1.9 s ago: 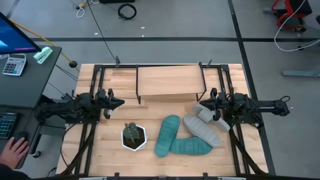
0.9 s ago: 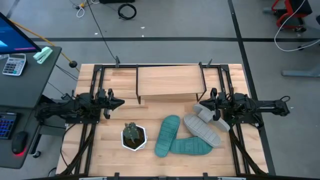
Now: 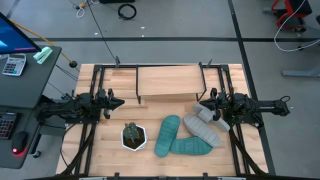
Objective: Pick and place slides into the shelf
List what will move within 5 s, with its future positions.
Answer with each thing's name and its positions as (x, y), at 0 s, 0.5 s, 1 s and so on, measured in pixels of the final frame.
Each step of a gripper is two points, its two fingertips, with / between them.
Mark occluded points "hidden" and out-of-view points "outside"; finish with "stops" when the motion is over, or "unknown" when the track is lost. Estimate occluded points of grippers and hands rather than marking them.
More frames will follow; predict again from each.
robot's right gripper: (199, 103)/(199, 102) (199, 103)/(199, 102) (199, 103)/(199, 102) (199, 103)/(199, 102) (200, 102)/(200, 102) (200, 101)/(200, 101) (208, 99)/(207, 99) (213, 104)/(213, 103) (214, 124)/(214, 123) (221, 118)/(221, 117) (219, 119)/(220, 118)

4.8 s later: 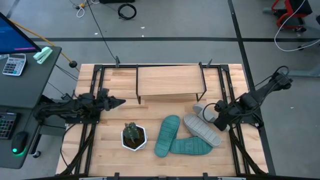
light gray slide sandal: (211, 117) (211, 117) (211, 117) (211, 117) (210, 118) (210, 116) (192, 93) (174, 71) (160, 62) stops
robot's left gripper: (126, 101)/(125, 102) (127, 103)/(127, 103) (127, 103)/(127, 103) (127, 103)/(127, 103) (127, 103)/(127, 103) (127, 103)/(127, 103) (122, 90)/(121, 90) (122, 78)/(121, 79) (137, 72)/(137, 74) (147, 63)/(148, 66) (149, 64)/(148, 69)
robot's right gripper: (219, 121)/(219, 121) (219, 119)/(221, 115) (215, 121)/(221, 114) (214, 120)/(221, 114) (215, 122)/(216, 120) (213, 121)/(215, 120) (199, 90)/(200, 89) (175, 80)/(175, 79) (159, 69)/(159, 68) (157, 72)/(157, 72) (160, 71)/(160, 70)

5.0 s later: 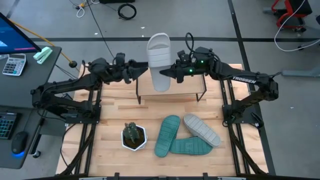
light gray slide sandal: (159, 62) (161, 62) (158, 64) (157, 67) (156, 69) (154, 70) (149, 66) (145, 62) stops
robot's left gripper: (149, 64)/(148, 69) (147, 57)/(146, 62) (148, 57)/(147, 62) (152, 59)/(150, 63) (154, 56)/(153, 60) (154, 57)/(153, 59) (153, 54)/(152, 55) (145, 47)/(145, 47) (145, 50)/(146, 50) stops
robot's right gripper: (160, 71)/(160, 70) (162, 72)/(162, 71) (159, 75)/(160, 74) (157, 76)/(157, 76) (157, 80)/(157, 79) (157, 80)/(157, 79) (158, 86)/(158, 83) (168, 92)/(167, 88) (177, 86)/(176, 81) (171, 95)/(171, 90) (169, 96)/(170, 91)

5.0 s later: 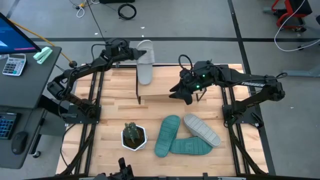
light gray slide sandal: (145, 62) (145, 64) (145, 66) (145, 68) (145, 68) (145, 69) (146, 69) stops
robot's left gripper: (146, 52)/(147, 52) (146, 52)/(147, 51) (146, 55)/(147, 54) (143, 60)/(144, 59) (144, 58)/(145, 57) (144, 58)/(145, 57) (146, 60)/(147, 59) (145, 60)/(147, 58) stops

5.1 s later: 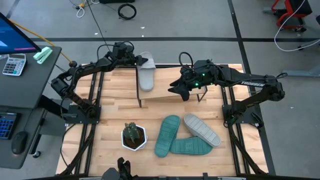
robot's left gripper: (143, 59)/(149, 60) (141, 60)/(148, 61) (141, 59)/(148, 60) (142, 59)/(149, 60) (141, 59)/(148, 60) (134, 51)/(141, 52) (134, 48)/(140, 45) (139, 40)/(144, 41) (141, 52)/(143, 54) (147, 69)/(147, 71) (149, 93)/(149, 94)
robot's right gripper: (168, 90)/(170, 85) (168, 90)/(170, 85) (168, 90)/(170, 85) (168, 90)/(170, 85) (168, 90)/(170, 85) (168, 90)/(170, 85) (168, 89)/(170, 84) (170, 81)/(172, 78) (185, 81)/(185, 81) (211, 107)/(211, 107) (217, 129)/(217, 128)

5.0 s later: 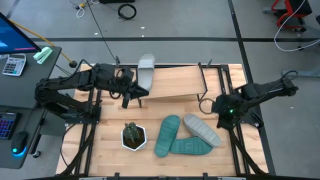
robot's left gripper: (149, 93)/(149, 94) (126, 99)/(126, 99) (111, 97)/(111, 97) (115, 101)/(115, 101) stops
robot's right gripper: (217, 129)/(217, 128) (205, 142)/(205, 142) (195, 138)/(195, 138) (191, 135)/(192, 134) (189, 137)/(196, 130) (190, 137)/(196, 130) (192, 135)/(196, 131) (193, 138)/(193, 137) (198, 138)/(198, 138) (210, 138)/(212, 133) (217, 145)/(219, 133)

